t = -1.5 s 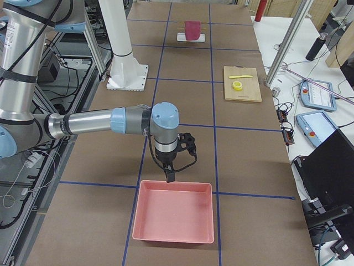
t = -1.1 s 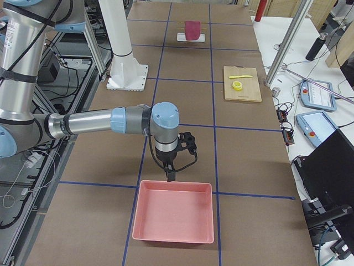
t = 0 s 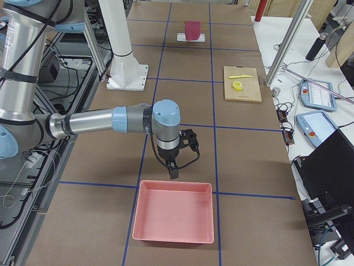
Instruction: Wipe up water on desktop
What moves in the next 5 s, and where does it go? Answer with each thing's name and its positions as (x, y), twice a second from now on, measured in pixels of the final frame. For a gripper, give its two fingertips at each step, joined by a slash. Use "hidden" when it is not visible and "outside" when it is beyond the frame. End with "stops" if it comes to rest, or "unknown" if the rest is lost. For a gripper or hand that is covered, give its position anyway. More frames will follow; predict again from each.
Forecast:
robot's left gripper: (189, 2)/(189, 3) (190, 11)/(190, 13) (188, 19)/(188, 22) (187, 22)/(187, 24) (187, 23)/(187, 25) stops

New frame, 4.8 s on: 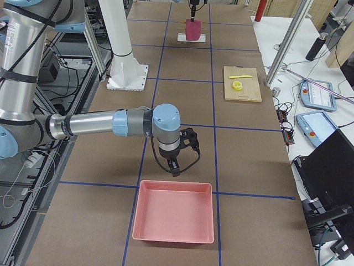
pink cloth: (193, 30) (195, 28) (197, 27) (200, 32) (204, 37) (205, 42) (203, 47) (201, 53) (199, 54) stops
robot's left gripper: (188, 25)/(188, 26) (188, 24)/(188, 24) (194, 22)/(194, 22) (199, 24)/(199, 24) (200, 30)/(200, 30) (204, 35)/(204, 35) (204, 40)/(204, 40) (199, 46)/(200, 46) (197, 47)/(197, 47) stops
robot's right gripper: (168, 156)/(175, 174) (168, 155)/(174, 173) (168, 155)/(174, 173) (169, 154)/(176, 172) (180, 138)/(188, 155) (189, 110)/(198, 126) (193, 81)/(202, 93) (192, 60)/(203, 69) (186, 53)/(197, 61) (184, 53)/(194, 60) (187, 54)/(192, 58)

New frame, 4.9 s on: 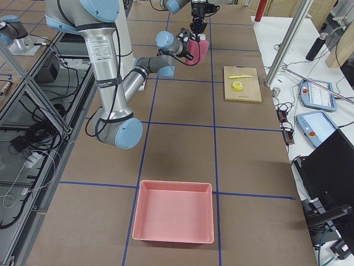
pink cloth: (197, 52) (195, 60) (193, 68) (190, 80) (188, 92) (186, 102) (184, 102) (183, 101) (178, 95) (175, 92) (179, 104)
robot's left gripper: (196, 45)/(196, 45) (196, 45)/(196, 45) (197, 40)/(203, 39) (210, 28)/(217, 27) (213, 19)/(220, 18) (212, 16)/(219, 15) (212, 16)/(219, 14) (213, 12)/(218, 12) (215, 3)/(216, 6) outside/(214, 2) outside/(213, 1)
robot's right gripper: (186, 54)/(192, 59) (189, 57)/(189, 57) (189, 63)/(189, 63) (189, 73)/(189, 73) (183, 85)/(183, 85) (181, 108)/(181, 108) (181, 124)/(182, 124) (182, 106)/(182, 106) (173, 86)/(173, 86) (172, 90)/(172, 90) (174, 107)/(174, 107)

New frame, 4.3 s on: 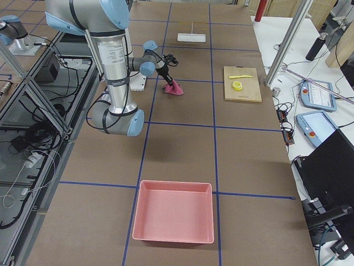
pink cloth: (174, 88) (178, 100) (182, 112) (187, 124) (186, 152) (181, 175) (174, 197) (168, 218) stops
robot's left gripper: outside/(214, 3) outside/(213, 2) outside/(212, 1) outside/(211, 1) outside/(209, 2) outside/(204, 4) outside/(204, 4) (204, 0)/(203, 5) (199, 2)/(197, 7) (196, 3)/(195, 8) (193, 3)/(193, 7)
robot's right gripper: (171, 86)/(171, 86) (174, 102)/(174, 102) (176, 117)/(176, 117) (184, 122)/(184, 123) (183, 148)/(183, 148) (175, 184)/(175, 184) (165, 198)/(165, 199) (166, 199)/(169, 212) (181, 195)/(186, 216) (187, 188)/(192, 209) (188, 186)/(194, 206)

